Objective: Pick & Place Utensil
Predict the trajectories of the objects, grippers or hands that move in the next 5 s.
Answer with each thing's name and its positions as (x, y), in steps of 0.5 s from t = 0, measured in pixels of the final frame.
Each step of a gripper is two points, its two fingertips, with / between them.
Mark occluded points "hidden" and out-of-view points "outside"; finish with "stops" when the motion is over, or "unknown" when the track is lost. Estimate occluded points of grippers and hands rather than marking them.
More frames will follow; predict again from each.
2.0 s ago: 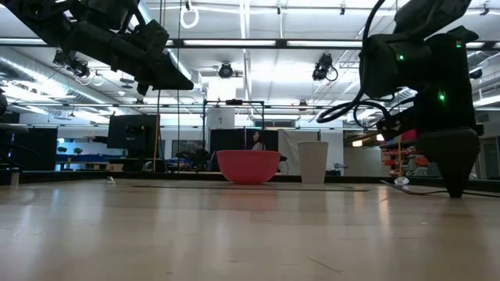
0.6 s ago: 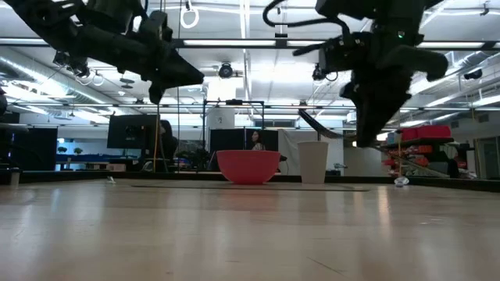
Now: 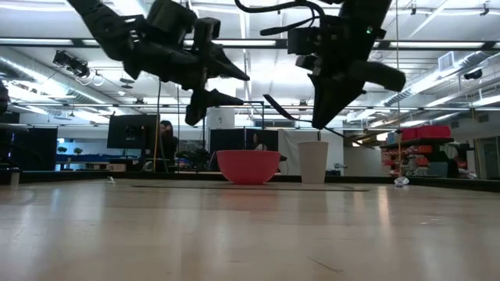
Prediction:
black plastic fork: (318, 125) (304, 117) (291, 108) (287, 103) (283, 97) (279, 89) (280, 70) (282, 53) (278, 50) (275, 49) (275, 46)
robot's left gripper: (243, 102)/(249, 80) (271, 115)/(277, 92) (279, 115)/(285, 94) (279, 111)/(280, 110) (277, 105)/(277, 105) (259, 100)/(259, 99) (268, 90)/(268, 90) (277, 65)/(277, 64) (266, 59)/(266, 59) stops
robot's right gripper: (318, 128)/(317, 128) (301, 119)/(301, 118) (290, 112)/(290, 111) (290, 110)/(290, 109) (298, 91)/(290, 78) (335, 37)/(333, 40) (300, 8)/(304, 18) (307, 24)/(309, 40) (305, 27)/(305, 43) (309, 37)/(309, 53) (305, 30)/(305, 37)

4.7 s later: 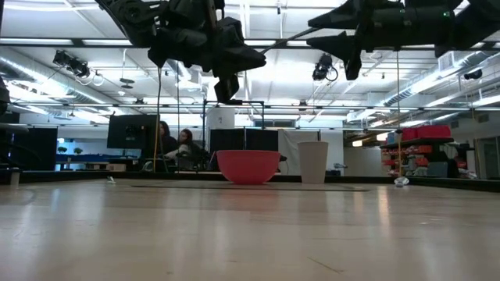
black plastic fork: (274, 47) (275, 46) (279, 49) (284, 88) (268, 116) (266, 142) (268, 144) (265, 150) stops
robot's left gripper: (263, 62)/(263, 61) (264, 62)/(264, 61) (265, 74)/(265, 62) (227, 100)/(235, 89) (181, 121)/(193, 126) (169, 135)/(181, 143) (174, 138)/(186, 145) stops
robot's right gripper: (308, 24)/(306, 41) (305, 29)/(305, 30) (304, 34)/(304, 34) (304, 73)/(304, 73) (277, 100)/(277, 100) (280, 125)/(280, 125) (284, 127)/(284, 127) (281, 135)/(281, 135) (282, 134)/(282, 135) (280, 140)/(280, 140) (277, 139)/(277, 139)

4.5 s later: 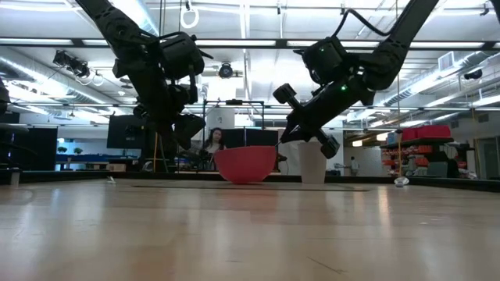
robot's right gripper: (280, 140)/(280, 140) (277, 139)/(277, 139) (276, 139)/(277, 140) (278, 143)/(279, 144) (277, 144)/(282, 150) (274, 144)/(283, 154) (268, 135)/(278, 146) (286, 110)/(299, 121) (368, 116)/(382, 120) (389, 154)/(406, 157) (395, 177)/(411, 179)

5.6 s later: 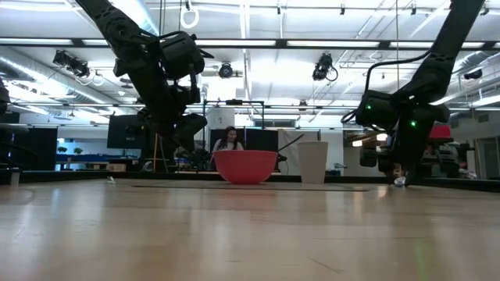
lilac plastic spoon: (402, 182) (399, 182) (391, 184) (389, 174) (381, 149) (324, 125) (267, 124) (255, 144) (249, 147) (248, 150) (246, 151)
robot's left gripper: (179, 145)/(191, 150) (179, 145)/(191, 150) (179, 145)/(191, 150) (179, 144)/(192, 150) (181, 143)/(193, 149) (173, 137)/(185, 143) (172, 133)/(184, 139) stops
robot's right gripper: (391, 185)/(406, 187) (399, 190)/(409, 191) (400, 190)/(410, 190) (403, 189)/(409, 190) (385, 154)/(389, 155) (324, 108)/(329, 111) (265, 122)/(271, 125) (257, 138)/(263, 141) (249, 139)/(255, 142) (246, 143)/(252, 147) (244, 142)/(253, 147)

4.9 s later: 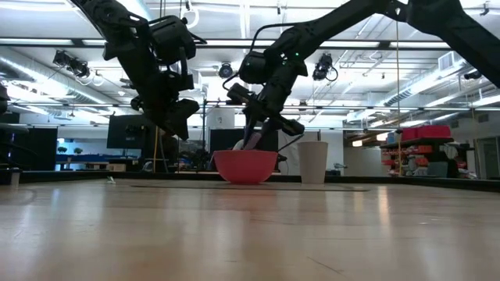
green plastic knife: (111, 180) (111, 180) (111, 180) (111, 180) (111, 180) (111, 180) (111, 180) (111, 180) (126, 169) (165, 118) (216, 46)
robot's left gripper: (173, 133)/(185, 138) (172, 133)/(183, 139) (140, 133)/(153, 140) (113, 143)/(133, 148) (93, 169)/(114, 176) (102, 179)/(124, 181) (103, 182)/(113, 183) (104, 182)/(113, 183) (106, 180)/(107, 180) (147, 124)/(148, 124) (204, 49)/(204, 49)
robot's right gripper: (244, 142)/(252, 147) (244, 138)/(252, 143) (252, 91)/(259, 95) (225, 76)/(231, 78) (245, 122)/(249, 121) (224, 107)/(229, 107) (234, 113)/(238, 113) (235, 114)/(239, 113) (292, 87)/(296, 85) (279, 59)/(284, 63) (248, 6)/(253, 27)

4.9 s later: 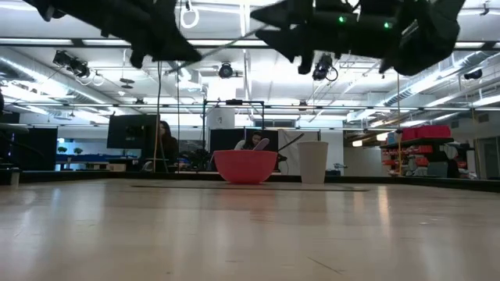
green plastic knife: (216, 50) (218, 30) (221, 33) (221, 44) (287, 55) (322, 94) (319, 130) (323, 134) (327, 137) stops
robot's left gripper: (200, 60)/(200, 60) (207, 38)/(207, 38) (207, 44)/(207, 43) (205, 37)/(207, 32) (179, 43)/(183, 40) (179, 43)/(183, 40) (179, 44)/(184, 40) (179, 44)/(184, 40) (181, 39)/(187, 33) (196, 58)/(201, 48) (199, 62)/(204, 54)
robot's right gripper: (252, 16)/(257, 34) outside/(251, 19) outside/(253, 2) (249, 9)/(249, 10) (294, 16)/(295, 16) (321, 61)/(322, 61) (313, 100)/(314, 100) (309, 98)/(317, 100) (322, 43)/(335, 51) (318, 30)/(323, 42) (337, 30)/(331, 44)

